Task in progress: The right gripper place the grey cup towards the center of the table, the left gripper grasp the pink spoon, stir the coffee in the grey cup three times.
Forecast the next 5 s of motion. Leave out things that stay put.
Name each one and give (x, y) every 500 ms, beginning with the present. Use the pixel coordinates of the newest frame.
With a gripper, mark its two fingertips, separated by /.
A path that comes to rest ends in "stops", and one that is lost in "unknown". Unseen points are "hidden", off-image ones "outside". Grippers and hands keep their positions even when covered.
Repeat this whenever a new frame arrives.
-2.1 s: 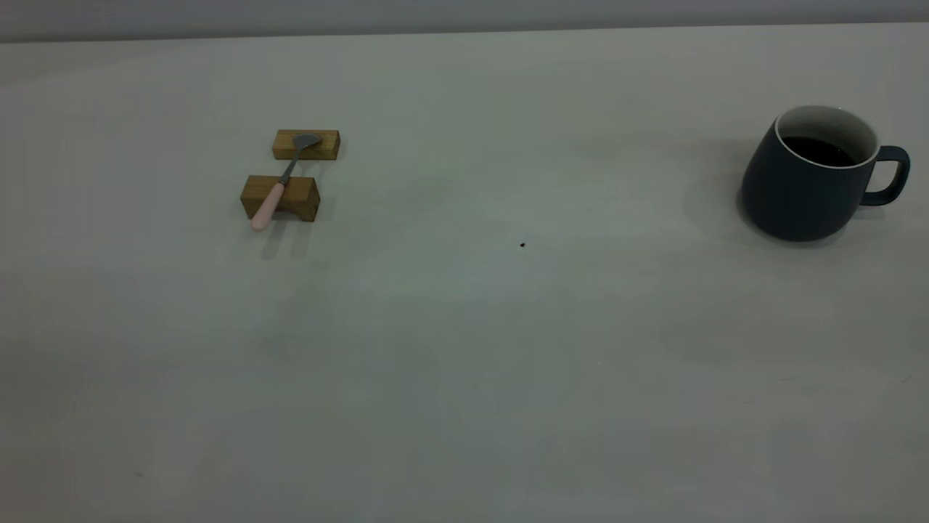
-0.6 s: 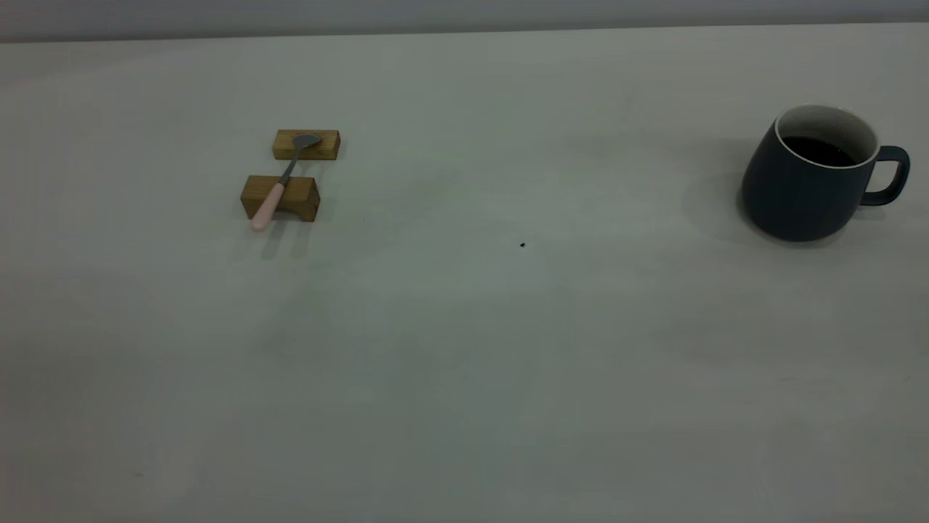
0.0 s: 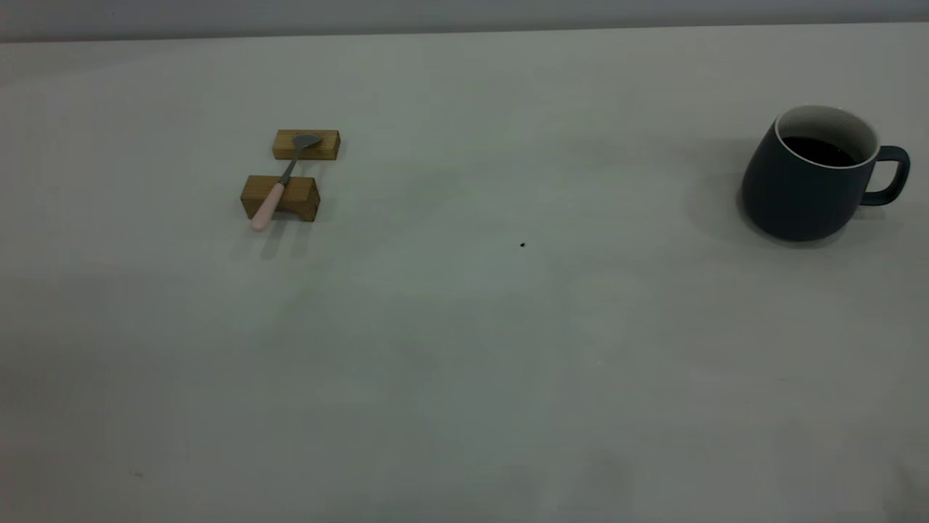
dark grey cup: (816, 173) (816, 173) (816, 173) (816, 173) (816, 173) (816, 173) (816, 173) (803, 170) (725, 154) (606, 134) (539, 149)
robot's right gripper: outside outside (902, 123)/outside (888, 146)/(905, 105) (879, 163)/(893, 122) (919, 157)/outside (901, 183)/(911, 140) (871, 204)/(880, 160) (781, 188)/(787, 143) (656, 158)/(660, 113) (596, 176)/(592, 129)

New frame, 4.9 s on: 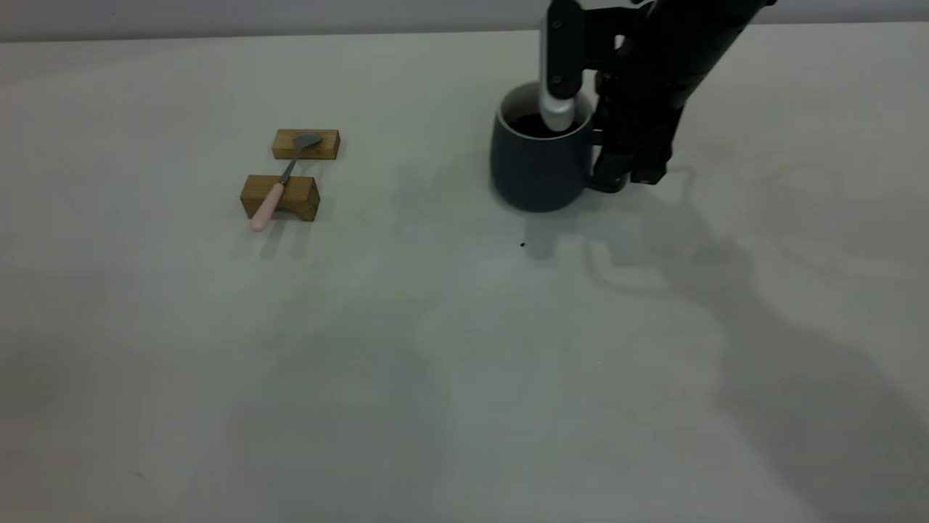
dark grey cup: (549, 147) (494, 163) stops
robot's right gripper: (605, 174)/(602, 127) (551, 184)/(548, 136) (569, 103)/(585, 78) outside outside outside outside outside stops

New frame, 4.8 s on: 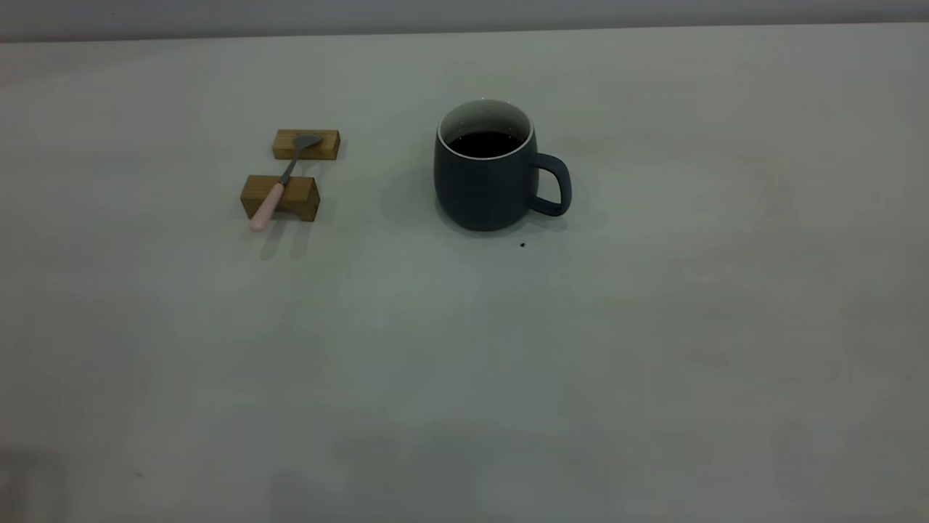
pink-handled spoon: (285, 182) (285, 182) (285, 182) (285, 182) (285, 182) (285, 182) (283, 182) (280, 142) (299, 68) (375, 47) (452, 26)
robot's left gripper: outside outside/(52, 152) (184, 163)/(250, 161) (202, 202)/(267, 202) (213, 228)/(275, 229) (223, 225)/(283, 226) (236, 226)/(285, 224) (253, 223)/(270, 222) (286, 74)/(305, 68) outside outside

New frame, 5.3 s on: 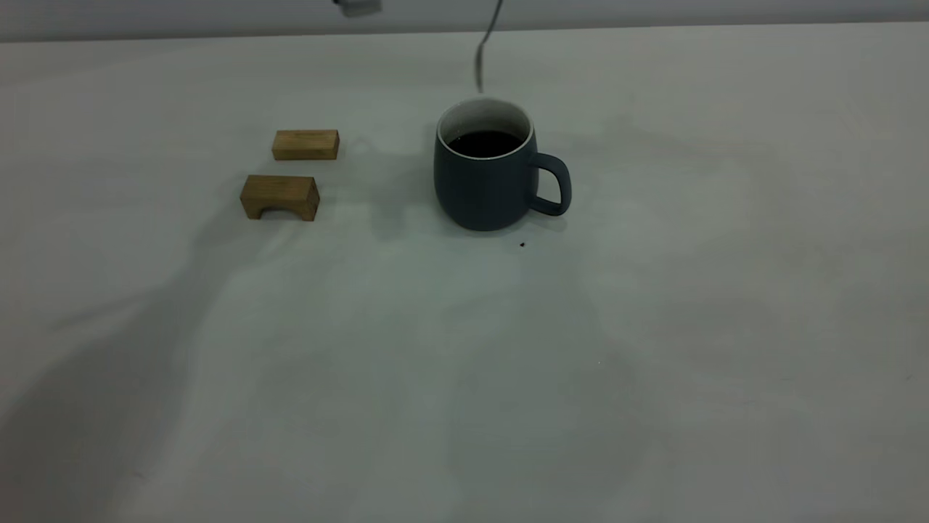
pink-handled spoon: (495, 15) (512, 54) (497, 91) (489, 99) (523, 116) (476, 110) (498, 115) (485, 116) (488, 109) (478, 120) (467, 131)
robot's left gripper: outside outside (539, 55)/(534, 49) (538, 39)/(532, 32) (555, 75)/(553, 67) (512, 61)/(508, 54) (551, 74)/(550, 64) (496, 67)/(494, 59) (555, 66)/(552, 56) (508, 107)/(510, 96) (497, 101)/(498, 89)

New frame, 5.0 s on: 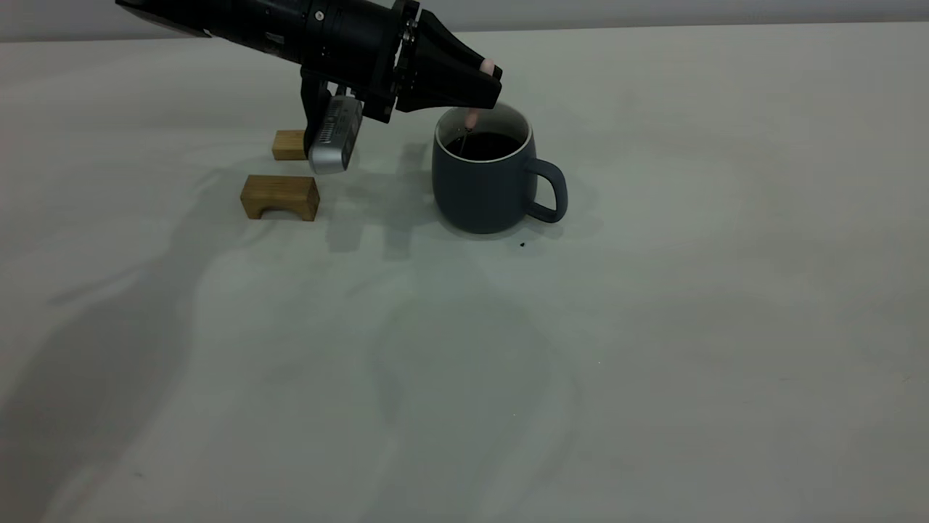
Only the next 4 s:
pink-handled spoon: (466, 132) (508, 131) stops
robot's left gripper: (496, 102)/(498, 88) (477, 117)/(489, 80) (241, 129)/(297, 106) outside outside outside outside stops

